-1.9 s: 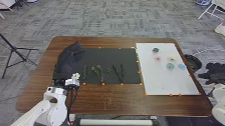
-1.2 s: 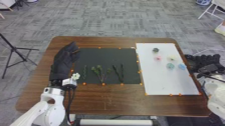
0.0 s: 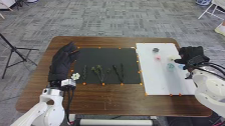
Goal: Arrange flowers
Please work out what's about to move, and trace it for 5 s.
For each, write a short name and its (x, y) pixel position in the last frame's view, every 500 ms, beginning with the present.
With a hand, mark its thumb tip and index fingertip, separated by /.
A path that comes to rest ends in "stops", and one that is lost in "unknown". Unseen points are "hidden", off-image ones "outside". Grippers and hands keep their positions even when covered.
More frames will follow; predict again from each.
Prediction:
round teal flower: (170, 66) (170, 66) (170, 66) hidden hidden (169, 64) (146, 51) (115, 50) (99, 56) (90, 56) hidden
left hand: (80, 51)/(76, 48) (79, 51)/(76, 47) (79, 51)/(75, 47) (79, 51)/(75, 47) (79, 50)/(75, 47) (79, 50)/(75, 46) (78, 48)/(75, 44) (81, 41)/(77, 36) (87, 31)/(83, 26) (91, 25)/(87, 21) (94, 23)/(90, 18)
right hand: (174, 61)/(179, 52) (170, 63)/(175, 55) (166, 66)/(171, 59) (167, 68)/(171, 61) (168, 69)/(169, 62) (167, 66)/(168, 60) (145, 53)/(144, 47) (114, 52)/(113, 46) (98, 58)/(96, 52) (89, 58)/(87, 51) (85, 59)/(82, 52)

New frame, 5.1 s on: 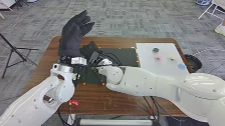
left hand: (95, 23)/(90, 18) (94, 21)/(89, 17) (93, 21)/(89, 17) (93, 21)/(89, 17) (94, 21)/(89, 16) (92, 20)/(88, 15) (91, 21)/(86, 16) (89, 21)/(85, 17) (88, 23)/(83, 19) (86, 26)/(81, 22) (87, 37)/(82, 34)
right hand: (84, 59)/(81, 52) (81, 61)/(79, 54) (81, 61)/(79, 53) (82, 61)/(79, 53) (83, 63)/(80, 55) (84, 63)/(82, 57) (85, 64)/(84, 57) (85, 64)/(84, 58) (86, 64)/(83, 56) (96, 57)/(90, 44) (133, 38)/(135, 25)

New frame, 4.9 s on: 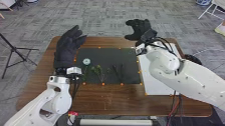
light blue flower: hidden (182, 66) (182, 66) (182, 66) (182, 66) (182, 65) (182, 65) hidden hidden hidden (95, 64)
left hand: (87, 36)/(82, 32) (87, 44)/(83, 40) (85, 46)/(81, 42) (85, 47)/(81, 43) (85, 47)/(81, 43) (85, 47)/(81, 43) (84, 47)/(80, 43) (83, 46)/(79, 43) (80, 45)/(76, 41) (80, 40)/(76, 36) (81, 33)/(76, 29)
right hand: (125, 37)/(126, 23) (166, 45)/(170, 35) (182, 55)/(189, 48) (178, 72)/(182, 63) (177, 64)/(182, 54) (177, 65)/(183, 56) (178, 69)/(182, 61) (168, 64)/(170, 58) (144, 53)/(143, 46) (120, 55)/(119, 47) (98, 65)/(96, 57)

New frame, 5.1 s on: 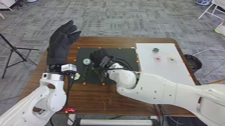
pink flower: (158, 58) (158, 58) (158, 58) (158, 58) (158, 58) (158, 58) (158, 58) hidden hidden hidden (136, 51)
left hand: (81, 31)/(77, 27) (82, 30)/(78, 26) (83, 30)/(78, 26) (82, 30)/(77, 26) (79, 32)/(74, 28) (79, 36)/(74, 32) (80, 40)/(76, 36) (80, 41)/(76, 37) stops
right hand: (93, 67)/(91, 59) (92, 67)/(90, 59) (92, 67)/(90, 59) (93, 67)/(92, 58) (99, 54)/(100, 45) (126, 56)/(128, 47) (158, 62)/(161, 53) (154, 60)/(157, 51) (157, 62)/(158, 55) (156, 61)/(156, 54) (134, 53)/(133, 46)

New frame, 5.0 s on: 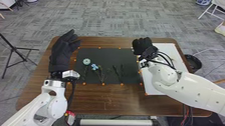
pink flower: (136, 51) (117, 59) (106, 65) (104, 66) (104, 66) hidden (103, 68) stops
left hand: (81, 40)/(77, 36) (84, 36)/(80, 32) (86, 33)/(82, 29) (87, 32)/(83, 28) (87, 32)/(82, 28) (86, 32)/(82, 28) (85, 32)/(81, 29) (82, 35)/(78, 31) (80, 38)/(76, 34) (79, 41)/(75, 36) (77, 42)/(73, 38)
right hand: (134, 53)/(133, 46) (116, 61)/(114, 54) (105, 67)/(102, 60) (103, 68)/(100, 61) (103, 68)/(100, 60) (102, 67)/(100, 59) (101, 64)/(101, 53) (123, 55)/(125, 41) (160, 56)/(167, 43) (173, 60)/(181, 48) (170, 62)/(176, 53)

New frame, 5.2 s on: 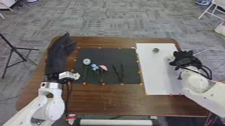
cream fan-shaped flower: (172, 58) (171, 57) hidden (139, 50) (118, 53) (117, 58) (118, 60) (117, 61) stops
left hand: (76, 43)/(72, 39) (76, 49)/(72, 46) (74, 52)/(70, 49) (72, 58)/(68, 55) (72, 58)/(68, 56) (71, 57)/(67, 55) stops
right hand: (169, 63)/(174, 54) (164, 60)/(168, 52) (161, 60)/(162, 53) (138, 53)/(137, 46) (117, 57)/(115, 49) (116, 61)/(114, 54) (123, 59)/(122, 50) (132, 53)/(133, 44) (141, 48)/(145, 37) (145, 49)/(148, 39) (150, 50)/(152, 41)

